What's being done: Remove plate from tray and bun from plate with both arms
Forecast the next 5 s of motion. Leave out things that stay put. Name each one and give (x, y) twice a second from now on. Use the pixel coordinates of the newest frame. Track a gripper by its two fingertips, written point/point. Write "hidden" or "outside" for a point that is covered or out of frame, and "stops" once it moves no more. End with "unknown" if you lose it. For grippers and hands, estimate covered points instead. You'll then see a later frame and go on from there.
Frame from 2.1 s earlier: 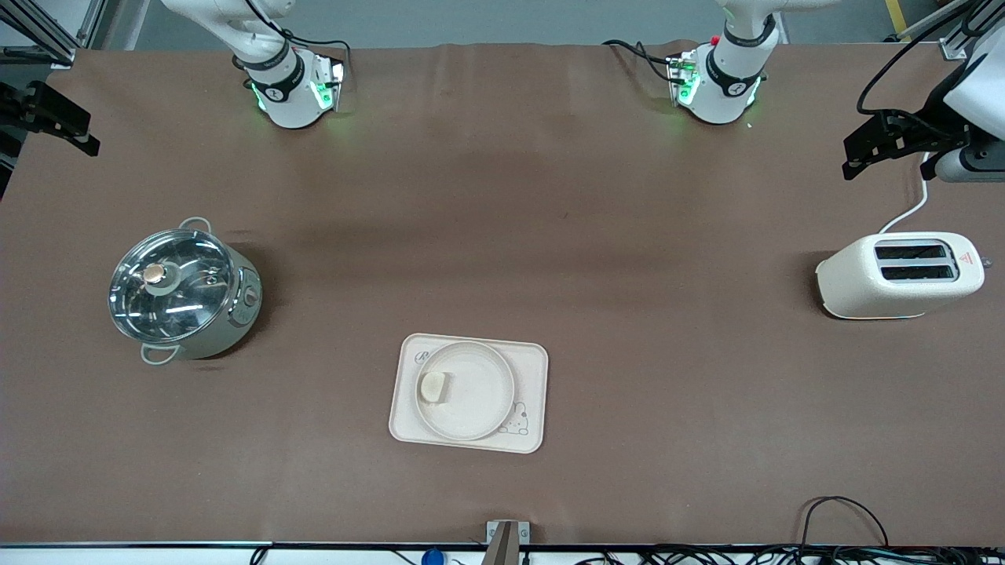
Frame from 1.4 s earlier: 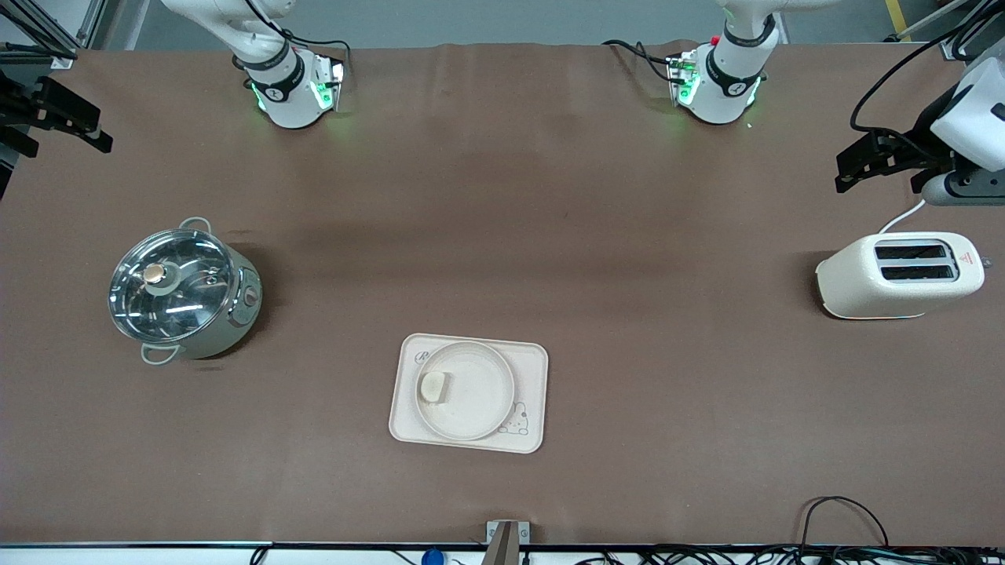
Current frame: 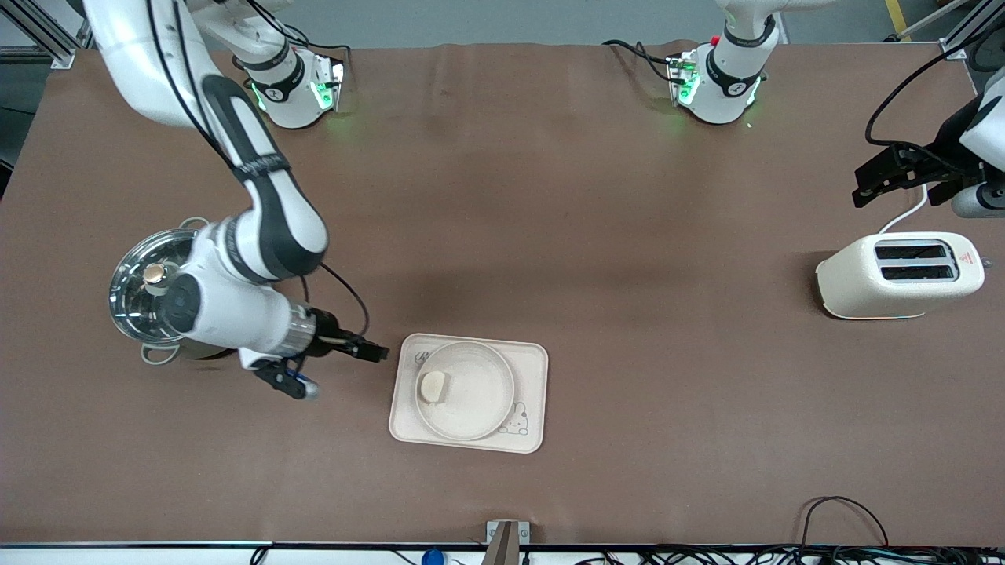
round cream plate: (466, 391) (466, 391) (466, 391) (465, 390) (463, 389) (471, 385) (480, 381) (481, 365) (481, 331) (482, 297) (485, 278)
small pale bun: (433, 386) (433, 386) (433, 386) (435, 384) (437, 381) (452, 387) (467, 405) (470, 393) (474, 360) (479, 326) (484, 306)
robot's left gripper: (858, 202)/(928, 200) (851, 208)/(920, 206) (851, 209)/(920, 208) (852, 209)/(920, 208) (851, 209)/(920, 208) (849, 209)/(917, 208) (839, 209)/(908, 210) (831, 211)/(900, 212) (832, 213)/(900, 214) (763, 216)/(824, 219) (642, 248)/(693, 243)
robot's right gripper: (352, 338)/(386, 354) (416, 358)/(443, 372) (421, 367)/(442, 379) (421, 363)/(442, 374) (424, 357)/(446, 366) (438, 357)/(445, 360) (440, 360)/(443, 361) (443, 358)/(445, 358) (446, 334)/(449, 334) (447, 288)/(449, 288) (438, 274)/(440, 273)

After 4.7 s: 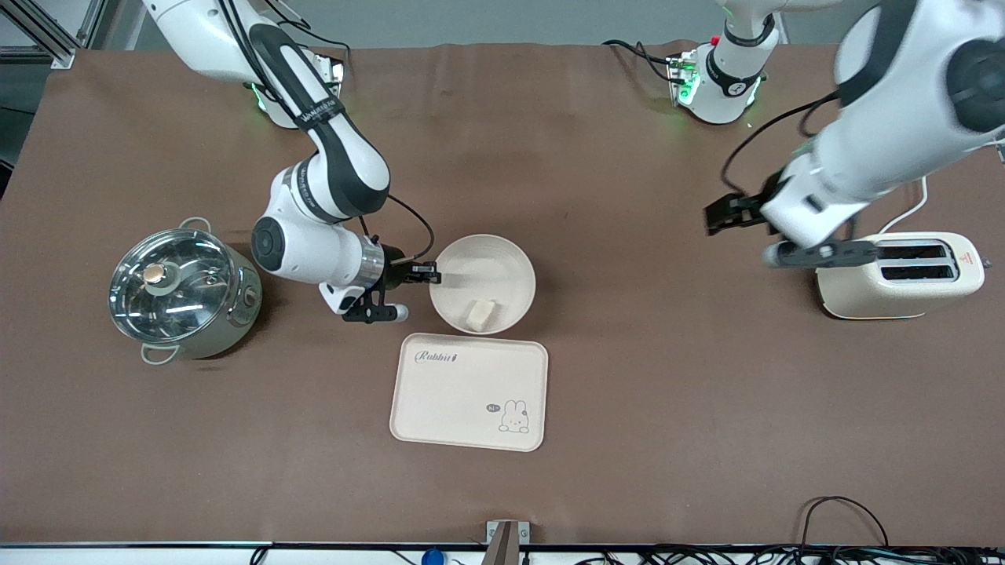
small pale bun: (480, 314) (487, 301) (491, 293) (488, 297) (488, 298) (488, 298) (488, 298) (488, 298) hidden hidden hidden
robot's left gripper: (716, 229)/(772, 228) (611, 258)/(659, 249) (541, 275)/(581, 257) (508, 287)/(540, 262) (480, 302)/(506, 273) (475, 313)/(498, 284) (475, 310)/(492, 288) (476, 308)/(487, 294) (472, 305)/(484, 290) (557, 347)/(571, 329) (646, 373)/(661, 357)
robot's right gripper: (437, 279)/(439, 278) (443, 268)/(446, 268) (447, 266)/(449, 266) (437, 271)/(453, 268) (416, 299)/(447, 298) (343, 319)/(380, 313) (229, 310)/(277, 300) (118, 266)/(178, 258) (17, 223)/(87, 221) outside/(39, 178) outside/(63, 179)

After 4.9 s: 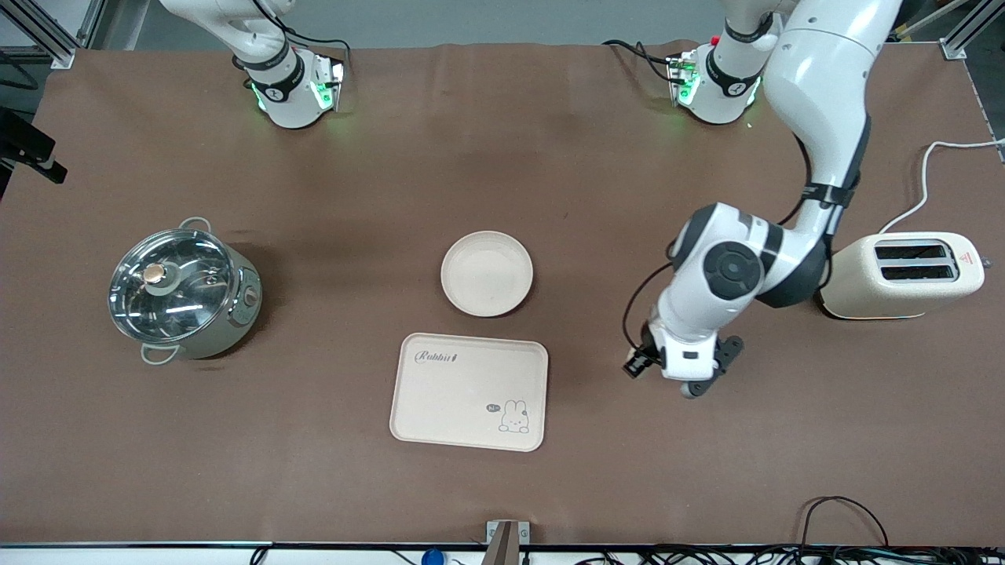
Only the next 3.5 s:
robot's left gripper: (630, 370)/(646, 354) (685, 374)/(700, 359) (689, 379)/(714, 353) (691, 387)/(721, 357) (747, 368)/(793, 344) (821, 282)/(885, 269) (865, 203)/(937, 199) (838, 158)/(907, 158)
robot's right gripper: outside/(62, 178) outside/(64, 178) outside/(62, 176) outside/(70, 179) (10, 183)/(81, 179) (5, 182)/(77, 178) (15, 182)/(87, 177) (7, 177)/(78, 173)

